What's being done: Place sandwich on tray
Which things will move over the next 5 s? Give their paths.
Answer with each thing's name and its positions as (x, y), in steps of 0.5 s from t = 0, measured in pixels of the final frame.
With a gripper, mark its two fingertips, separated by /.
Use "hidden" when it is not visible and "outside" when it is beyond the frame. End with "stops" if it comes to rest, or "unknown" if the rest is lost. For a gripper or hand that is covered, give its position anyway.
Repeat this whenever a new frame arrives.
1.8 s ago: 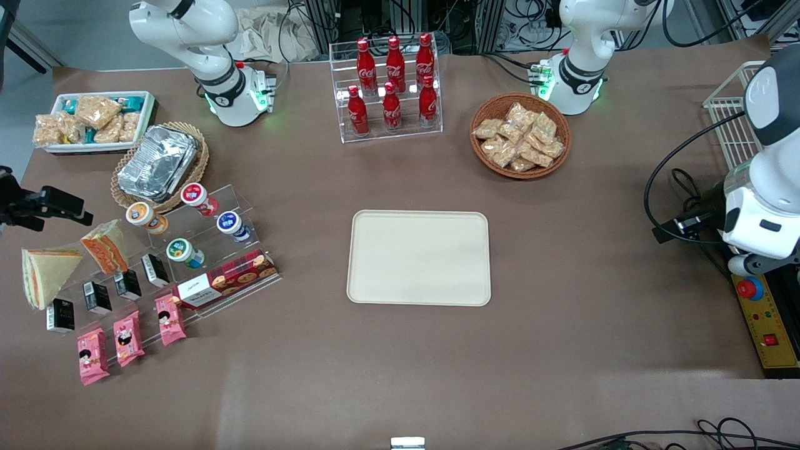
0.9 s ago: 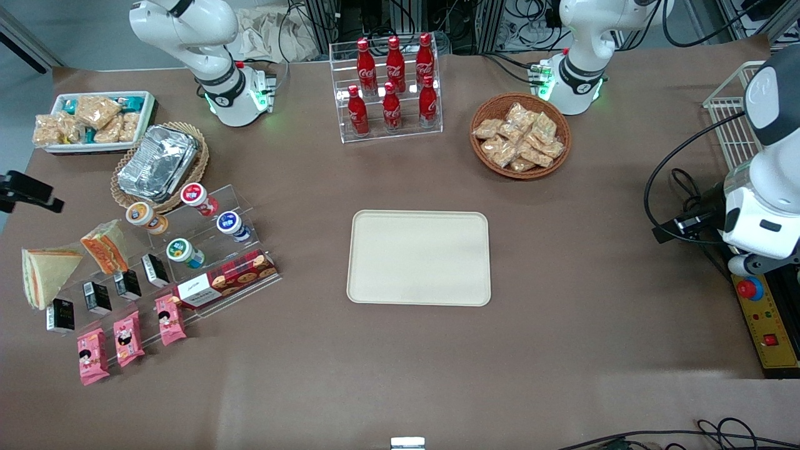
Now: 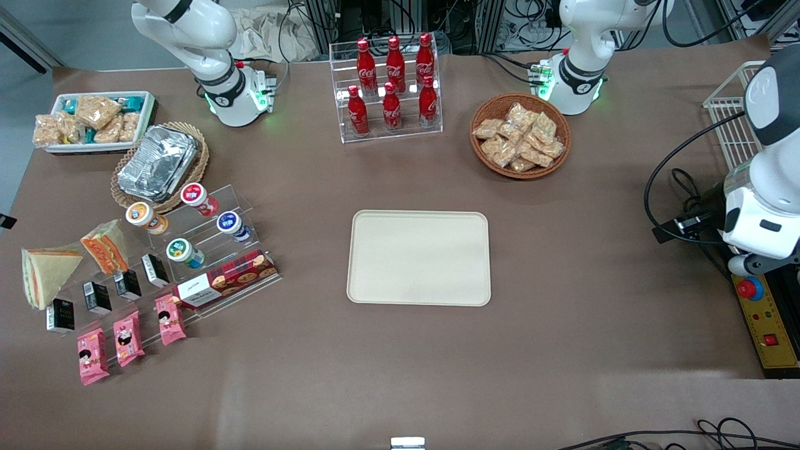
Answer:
wrapped triangular sandwich: (48, 271) (48, 271) (48, 271) (48, 271) (47, 271) (43, 271) (29, 267) (50, 263) (122, 262) (220, 261) (319, 260)
left gripper: (16, 220)/(11, 228) (27, 236)/(22, 243) (38, 251)/(33, 257) (51, 259)/(46, 266) (57, 263)/(52, 271) (52, 261)/(47, 269) (34, 255)/(29, 264) (52, 247)/(48, 255) (122, 242)/(117, 251) (217, 245)/(211, 254) (312, 248)/(305, 257)

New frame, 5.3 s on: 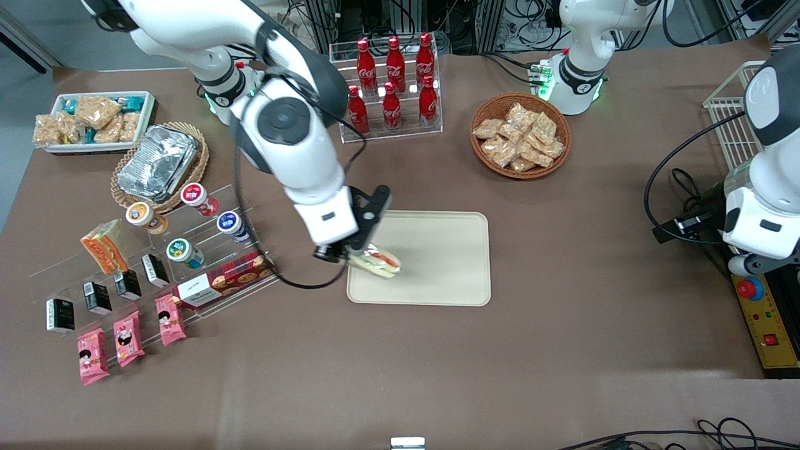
wrapped triangular sandwich: (374, 260) (407, 267) (411, 272) (409, 278) stops
left gripper: (365, 250)/(358, 259) (402, 259)/(397, 269) (408, 264)/(404, 274) (408, 270)/(404, 280) (406, 271)/(401, 283) (404, 271)/(398, 284) (399, 272)/(391, 285) (371, 275)/(362, 287) (308, 268)/(299, 279) (220, 234)/(214, 246) (149, 234)/(145, 245)

